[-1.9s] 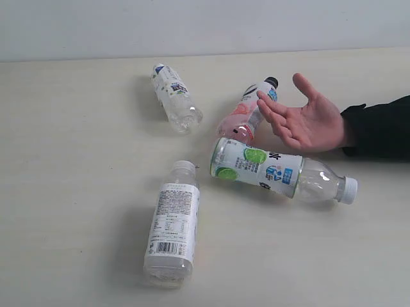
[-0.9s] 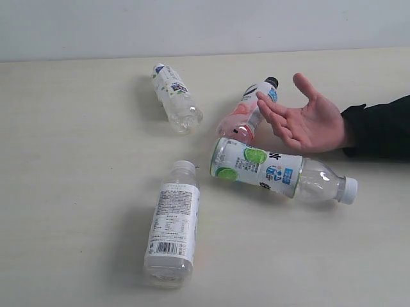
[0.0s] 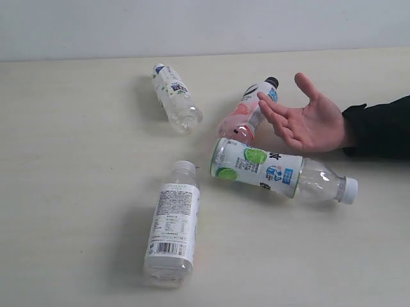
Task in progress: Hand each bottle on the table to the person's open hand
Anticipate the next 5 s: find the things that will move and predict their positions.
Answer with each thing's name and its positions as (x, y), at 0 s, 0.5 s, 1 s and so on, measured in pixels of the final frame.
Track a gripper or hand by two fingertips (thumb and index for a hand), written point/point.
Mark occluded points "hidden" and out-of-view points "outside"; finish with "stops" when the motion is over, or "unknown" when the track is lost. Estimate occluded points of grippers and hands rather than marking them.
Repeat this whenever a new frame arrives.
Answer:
lime-label bottle with white cap: (280, 173) (280, 173) (280, 173) (280, 173) (280, 173) (280, 173) (280, 175) (283, 180) (291, 179) (306, 150) (335, 115)
robot's right gripper: outside outside (330, 81)/(347, 74) (260, 191)/(269, 149) (257, 190)/(261, 146) (255, 189)/(261, 146) (255, 199)/(262, 158) (259, 197)/(264, 164) (263, 197)/(273, 166) (269, 163)/(287, 132) (310, 110)/(341, 81)

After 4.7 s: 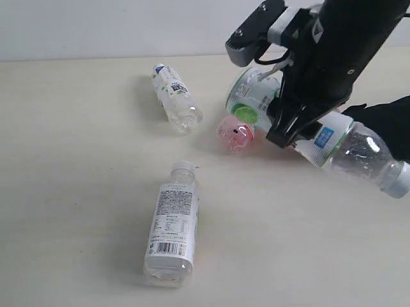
lime-label bottle with white cap: (313, 130) (349, 104) (368, 94) (331, 131) (319, 140) (321, 139) (324, 132) (327, 127) hidden hidden hidden
person's hand: (299, 81)/(259, 99) (299, 82)/(258, 100) (299, 86)/(259, 103) (301, 95)/(264, 113) (304, 98)/(265, 119) (313, 97)/(273, 127) (336, 91)/(296, 144) (354, 87)/(313, 157) outside outside outside
robot's right gripper: (278, 142)/(301, 110) (329, 84)/(365, 60) (332, 102)/(370, 88) (292, 129)/(325, 122) (287, 137)/(320, 130) (283, 136)/(324, 128) (334, 49)/(345, 46) outside outside stops

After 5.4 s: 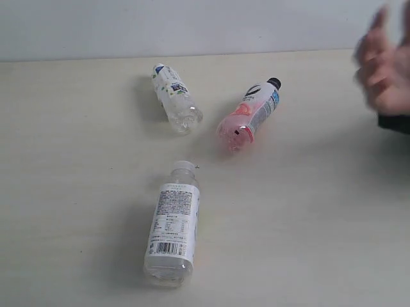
pink bottle with black cap: (249, 114) (243, 113) (242, 113) (242, 113) (242, 113) (242, 113) (244, 107) (250, 95) (261, 65) (268, 41) (280, 52)
person's hand: (407, 3)/(384, 8) (299, 88)/(256, 123) (301, 86)/(255, 130) (304, 84)/(253, 138) (301, 85)/(254, 141) (299, 87)/(254, 141) (298, 89)/(254, 137) (297, 90)/(255, 132) (294, 91)/(255, 126) (295, 87)/(253, 118) (296, 87)/(253, 115)
robot's right gripper: outside outside (281, 65)/(288, 44) (272, 99)/(248, 68) (264, 114)/(238, 87) (259, 122)/(232, 100) (255, 118)/(234, 101) (255, 102)/(233, 84) (281, 61)/(271, 31) (266, 40)/(285, 8) (288, 54)/(319, 32)

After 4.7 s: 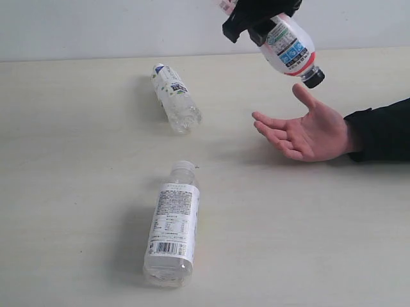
pink bottle with black cap: (271, 31) (286, 65) (301, 100) (315, 120) (325, 79) (335, 38) (343, 6) hidden hidden hidden hidden
person's hand: (295, 86)/(253, 114) (296, 87)/(254, 115) (298, 88)/(254, 115) (301, 84)/(258, 109) (316, 54)/(271, 80) (331, 24)/(284, 50) (343, 0)/(294, 26) outside outside outside outside
robot's right gripper: (258, 42)/(286, 17) (297, 80)/(329, 62) (288, 119)/(320, 106) (294, 134)/(326, 120) (291, 135)/(335, 115) (339, 24)/(354, 17) outside outside outside stops

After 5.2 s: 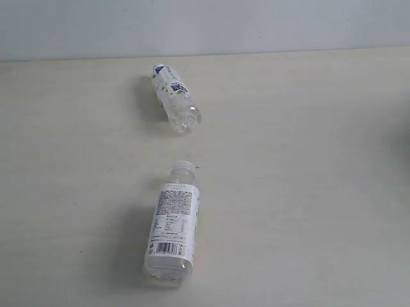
person's hand: outside (306, 73)/(255, 104) (297, 80)/(249, 114) (294, 82)/(247, 115) (292, 83)/(246, 114) (291, 85)/(246, 115) (291, 85)/(247, 115) stops
robot's right gripper: outside outside outside outside outside (257, 38)/(267, 36) (183, 59)/(218, 53) (165, 95)/(201, 79) (160, 107)/(197, 92) (165, 109)/(194, 97) (164, 112)/(196, 99)

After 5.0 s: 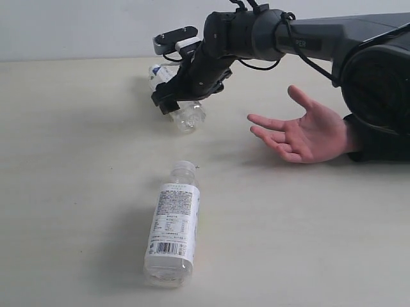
clear bottle with white and blue label: (177, 98) (176, 98) (177, 77) (219, 47) (329, 79) (303, 122) (298, 129) (298, 130) hidden hidden hidden
robot's right gripper: (164, 112)/(196, 99) (169, 115)/(194, 105) (170, 96)/(197, 85) (211, 65)/(243, 53) (312, 102)/(353, 85) (281, 149)/(315, 138) (283, 152)/(317, 141) (273, 153)/(324, 136) (283, 95)/(342, 78) outside outside

